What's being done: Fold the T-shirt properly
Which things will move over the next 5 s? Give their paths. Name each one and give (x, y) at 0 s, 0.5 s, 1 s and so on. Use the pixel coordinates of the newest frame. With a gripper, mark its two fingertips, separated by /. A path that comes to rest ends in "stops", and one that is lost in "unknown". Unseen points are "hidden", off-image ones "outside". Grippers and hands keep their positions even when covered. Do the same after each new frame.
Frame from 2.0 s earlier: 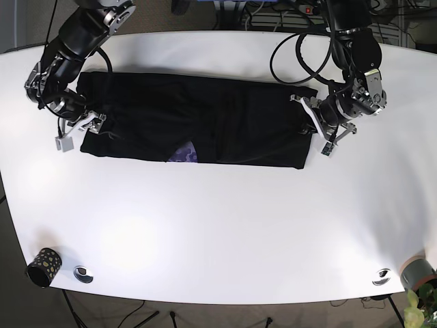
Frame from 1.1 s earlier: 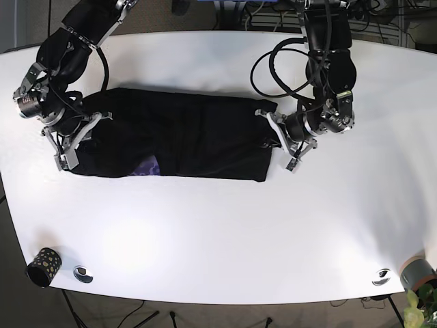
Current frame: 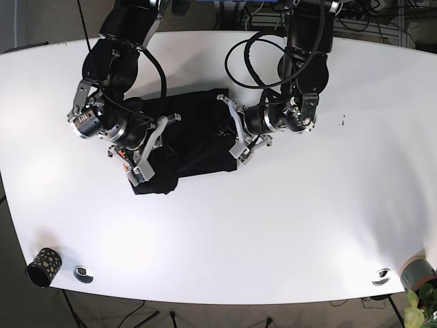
black T-shirt with sun print: (179, 139) (179, 139) (179, 137) (179, 135) (181, 134) (183, 134) (183, 134) (199, 147) (222, 152) (220, 152) (236, 153)
robot's left gripper: (219, 125)/(219, 125) (219, 125)/(219, 124) (219, 128)/(218, 128) (287, 159)/(287, 159) (297, 168)/(297, 168) (232, 146)/(232, 146) (194, 121)/(194, 121) (238, 151)/(238, 150) (281, 198)/(281, 198) (273, 175)/(273, 175) (260, 175)/(250, 170)
robot's right gripper: (170, 152)/(167, 153) (201, 143)/(172, 160) (188, 151)/(152, 170) (179, 117)/(145, 135) (206, 105)/(196, 111) (161, 162)/(150, 168) (143, 175)/(132, 179) (144, 153)/(134, 157) (174, 142)/(163, 148) (147, 161)/(136, 167) (173, 126)/(163, 133)

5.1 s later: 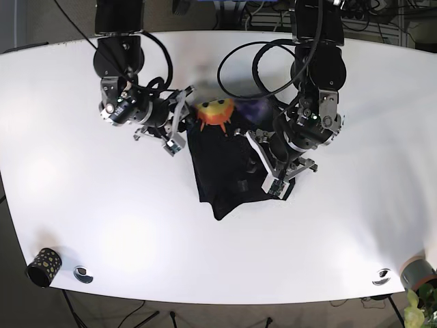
black T-shirt with sun print: (239, 154) (250, 151) (254, 151) (303, 150) (369, 139) (427, 123) stops
robot's left gripper: (262, 177)/(251, 172) (265, 177)/(254, 173) (266, 160)/(241, 152) (305, 152)/(282, 145) (396, 139)/(375, 134) outside outside (396, 181)/(371, 178) (359, 125)/(333, 125) (344, 38)/(317, 39) outside
robot's right gripper: (188, 121)/(178, 128) (219, 105)/(209, 113) (210, 107)/(199, 114) (210, 110)/(199, 119) (210, 115)/(199, 123) (208, 123)/(197, 132) (176, 153)/(164, 160) (161, 170)/(148, 176) (148, 125)/(136, 130) (135, 59)/(122, 63) (152, 1)/(140, 5)

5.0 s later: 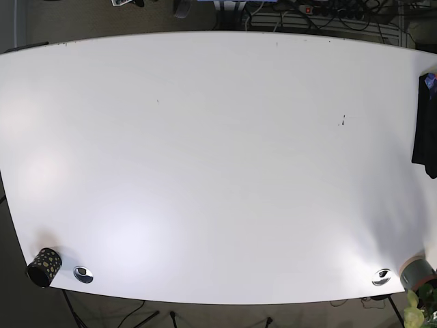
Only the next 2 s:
robot's left gripper: outside outside outside (314, 8)/(294, 8) (306, 9)/(286, 8)
robot's right gripper: (152, 1)/(140, 5) outside outside (162, 16)/(153, 17) (163, 16)/(154, 17)

